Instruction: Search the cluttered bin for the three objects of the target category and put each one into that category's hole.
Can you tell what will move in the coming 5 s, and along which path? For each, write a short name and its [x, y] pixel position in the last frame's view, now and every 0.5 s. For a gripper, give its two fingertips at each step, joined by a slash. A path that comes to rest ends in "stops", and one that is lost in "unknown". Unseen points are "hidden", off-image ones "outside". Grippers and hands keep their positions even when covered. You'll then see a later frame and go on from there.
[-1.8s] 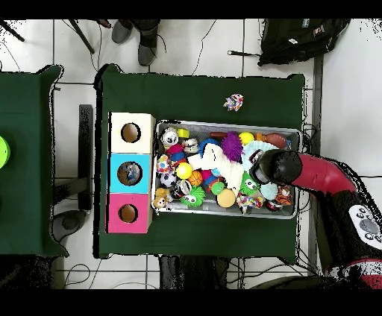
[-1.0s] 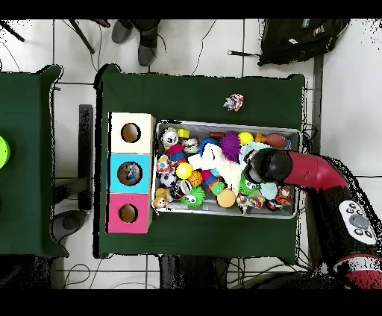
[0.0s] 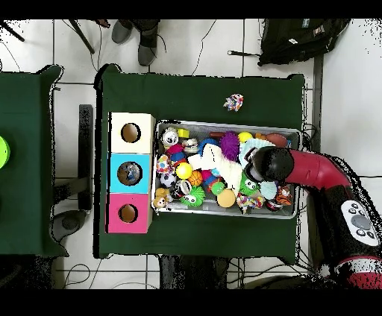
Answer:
gripper: [254, 158]/[263, 165] [258, 156]/[267, 163] [268, 147]/[277, 155] [276, 135]/[286, 143] [284, 131]/[293, 139] [283, 133]/[292, 140] [283, 133]/[292, 140] [282, 133]/[292, 140] [281, 137]/[290, 144] [284, 144]/[293, 151] [284, 146]/[293, 153]

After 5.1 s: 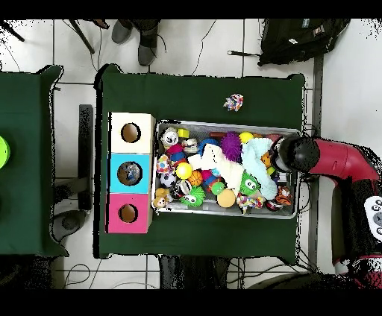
gripper: [283, 147]/[292, 154] [278, 148]/[287, 155] [275, 149]/[284, 156] [276, 151]/[285, 157] [283, 153]/[292, 160] [292, 157]/[302, 163] [290, 157]/[300, 164] [281, 158]/[292, 164] [270, 156]/[280, 162] [276, 154]/[286, 160] [278, 157]/[288, 163]

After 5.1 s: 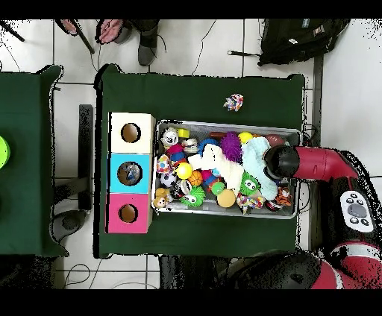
gripper: [278, 157]/[288, 163] [278, 158]/[288, 163] [279, 158]/[289, 164] [288, 165]/[299, 171] [302, 172]/[313, 178] [302, 171]/[312, 178] [301, 167]/[310, 174] [300, 166]/[309, 174] [294, 165]/[302, 174] [287, 165]/[295, 174] [281, 168]/[289, 177]

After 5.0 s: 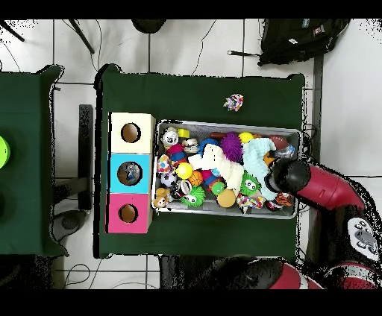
gripper: [283, 167]/[291, 176] [277, 169]/[285, 178] [278, 169]/[286, 177] [280, 167]/[288, 176] [287, 157]/[295, 166] [291, 146]/[299, 155] [286, 145]/[294, 153] [286, 145]/[294, 153] [287, 149]/[295, 158] [294, 150]/[302, 159] [296, 153]/[304, 162]

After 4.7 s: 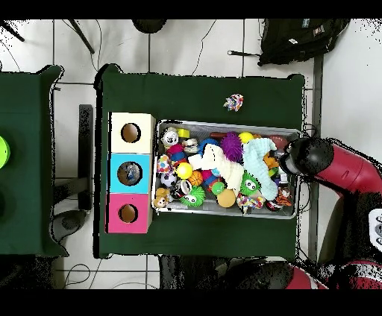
gripper: [296, 152]/[304, 161] [291, 157]/[298, 166] [279, 161]/[287, 170] [275, 159]/[282, 167] [276, 157]/[283, 165] [280, 156]/[287, 165] [281, 156]/[288, 165] [279, 157]/[287, 166] [280, 157]/[287, 165] [285, 154]/[293, 162] [290, 154]/[293, 158]

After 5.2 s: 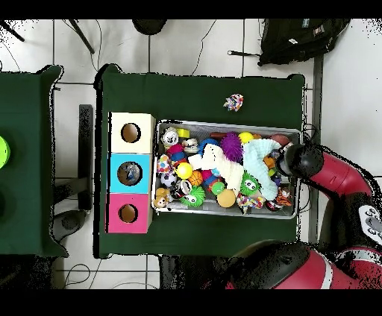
gripper: [291, 155]/[293, 157] [288, 160]/[288, 160] [288, 160]/[288, 160] [289, 160]/[289, 160] [289, 160]/[289, 160] [288, 160]/[288, 160] [288, 161]/[288, 161] [288, 161]/[288, 161] [285, 161]/[285, 161] [280, 159]/[280, 159] [276, 158]/[276, 158]

